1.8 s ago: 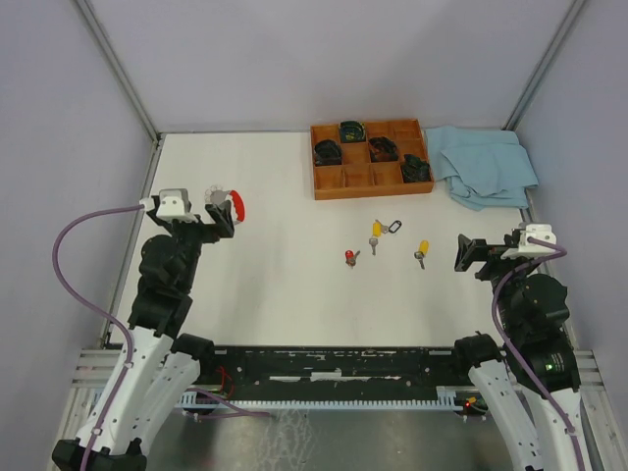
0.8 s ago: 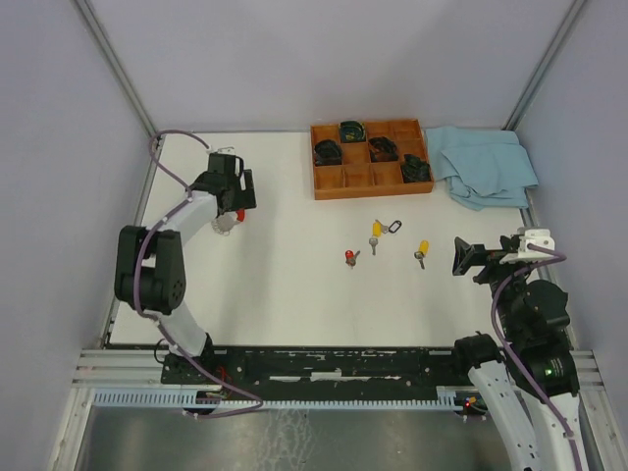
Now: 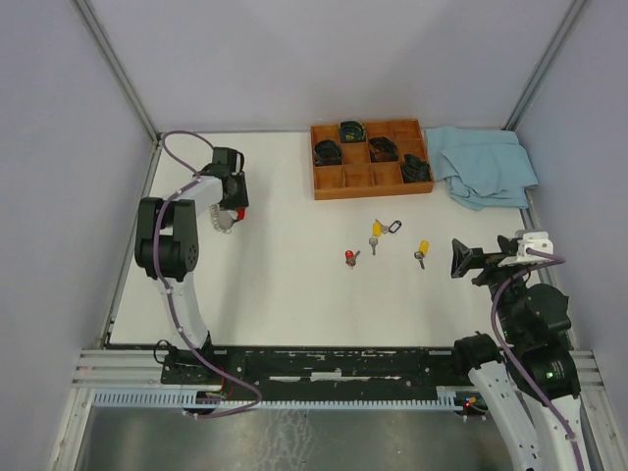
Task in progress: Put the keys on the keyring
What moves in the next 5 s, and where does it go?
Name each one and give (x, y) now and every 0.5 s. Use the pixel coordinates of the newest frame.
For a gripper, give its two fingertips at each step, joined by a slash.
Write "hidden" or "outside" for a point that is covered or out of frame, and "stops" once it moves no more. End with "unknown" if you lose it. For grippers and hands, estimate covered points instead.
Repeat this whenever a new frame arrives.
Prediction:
large keyring with red handle: (226, 210) (256, 237) (287, 264) (304, 276) (304, 275) (304, 276) (303, 278) stops
robot's left gripper: (236, 210)/(246, 208) (271, 239)/(279, 240) (309, 285)/(319, 289) (288, 278)/(310, 284) (272, 285)/(290, 286) (273, 288)/(282, 288) (274, 287)/(280, 286) (270, 278)/(279, 278) (267, 269)/(283, 269) (262, 283)/(281, 282) (265, 282)/(284, 281)
robot's right gripper: (454, 237)/(496, 234) (450, 240)/(490, 234) (431, 240)/(468, 232) (397, 238)/(427, 229) (348, 254)/(367, 246) (314, 255)/(328, 248) (306, 251)/(317, 242) (313, 266)/(321, 260) (322, 264)/(331, 256) (310, 264)/(317, 252) (313, 264)/(317, 257)

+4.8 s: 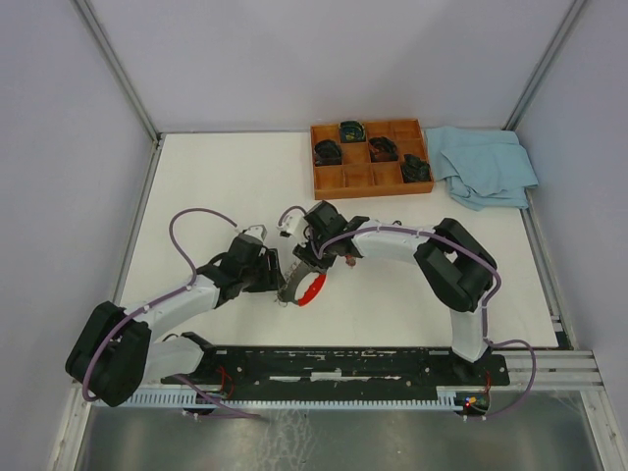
large keyring with red handle: (301, 282) (299, 276) (299, 275) (300, 281) (301, 282) (302, 282) (303, 282) (304, 282) (306, 282) (312, 272) (319, 262)
robot's left gripper: (264, 283)/(283, 281) (265, 283)/(284, 281) (264, 280)/(285, 278) (285, 281)/(303, 278) (304, 282)/(318, 280) (315, 282)/(324, 281) (322, 280)/(329, 280) (325, 283)/(329, 282) (328, 283)/(328, 283) (321, 272)/(321, 272) (307, 251)/(307, 251)
robot's right gripper: (313, 269)/(317, 258) (315, 259)/(315, 259) (325, 274)/(325, 274) (326, 276)/(330, 271) (326, 273)/(332, 267) (332, 269)/(338, 264) (332, 268)/(342, 261) (335, 267)/(347, 258) (336, 268)/(349, 259) (334, 267)/(352, 253) (334, 254)/(354, 236)

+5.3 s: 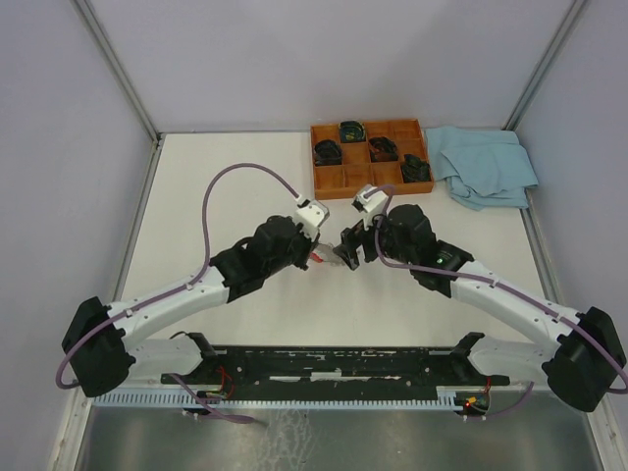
large keyring with red handle: (323, 255) (320, 259) (317, 261) (320, 263) (325, 264) (328, 267) stops
robot's left gripper: (315, 241)/(315, 241) (301, 259)/(301, 259) (298, 256)/(298, 256) (298, 254)/(298, 254) (313, 248)/(313, 248) (322, 248)/(322, 248) (326, 250)/(326, 250) (327, 251)/(327, 251) (328, 252)/(328, 252) (329, 252)/(329, 252) (317, 245)/(323, 259)
robot's right gripper: (334, 249)/(355, 229) (330, 262)/(345, 235) (318, 264)/(326, 245) (316, 263)/(319, 246) (321, 258)/(326, 234) (327, 246)/(333, 220) (336, 253)/(336, 233) (335, 255)/(333, 243) (333, 255)/(332, 248) (331, 252)/(331, 252) (333, 250)/(333, 250)

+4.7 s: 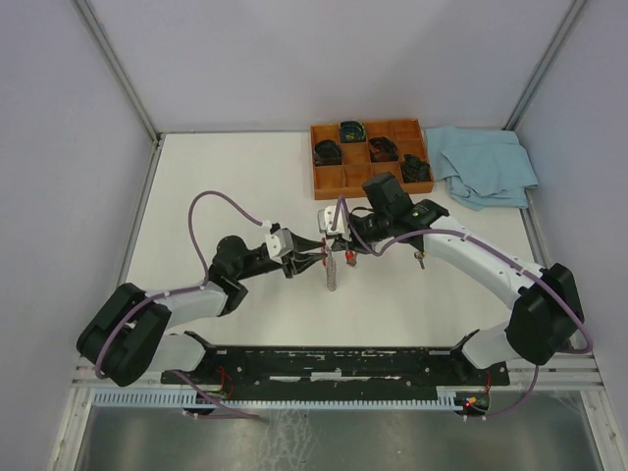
large keyring with red handle: (329, 266) (332, 271) (334, 269) (333, 269) (333, 272) (332, 271) (333, 268) (333, 268) (331, 270) (334, 273) (335, 279)
robot's left gripper: (324, 245)/(327, 253) (317, 248)/(323, 263) (322, 252)/(327, 264) (328, 248)/(330, 256) (331, 253)/(332, 256) (330, 256)/(330, 256) stops
robot's right gripper: (332, 249)/(332, 249) (334, 251)/(334, 251) (335, 251)/(335, 251) (335, 251)/(335, 251) (334, 254)/(334, 254) (335, 258)/(335, 254) (337, 255)/(337, 246) (332, 255)/(332, 250) (333, 256)/(333, 256) (334, 260)/(334, 260) (334, 262)/(334, 262)

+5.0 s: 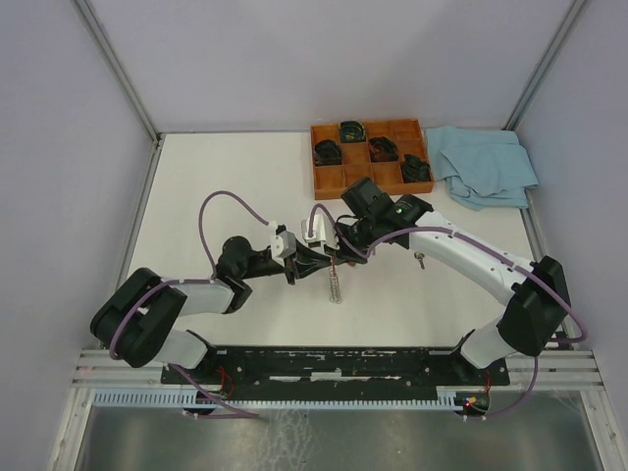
large keyring with red handle: (335, 279) (334, 279) (334, 280) (328, 277) (323, 274) (314, 264) stops
robot's left gripper: (331, 259)/(331, 262) (331, 262)/(331, 264) (332, 263)/(332, 264) (330, 260)/(330, 260) (321, 259)/(321, 259) (311, 249)/(311, 249) (307, 249)/(307, 249) (307, 249)/(307, 249) (307, 250)/(307, 250) (308, 252)/(308, 252) (310, 254)/(310, 254)
robot's right gripper: (334, 262)/(334, 262) (334, 262)/(334, 262) (333, 264)/(333, 264) (333, 259)/(332, 258) (343, 250)/(346, 239) (346, 245)/(362, 233) (352, 260)/(363, 257) (355, 261)/(355, 261) (361, 248)/(361, 248) (354, 256)/(354, 256) (349, 258)/(349, 258)

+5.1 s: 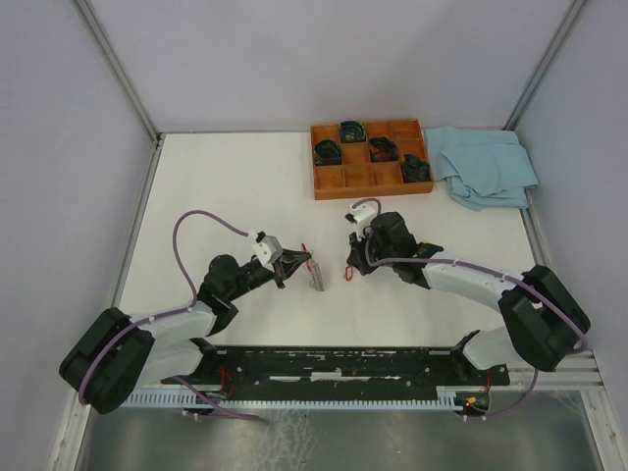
key with red tag: (349, 271) (334, 264) stops
robot's right gripper: (348, 260)/(348, 260) (336, 253)/(336, 253) (331, 254)/(340, 247) (331, 248)/(342, 242) (330, 258)/(338, 255) (329, 259)/(334, 257) stops

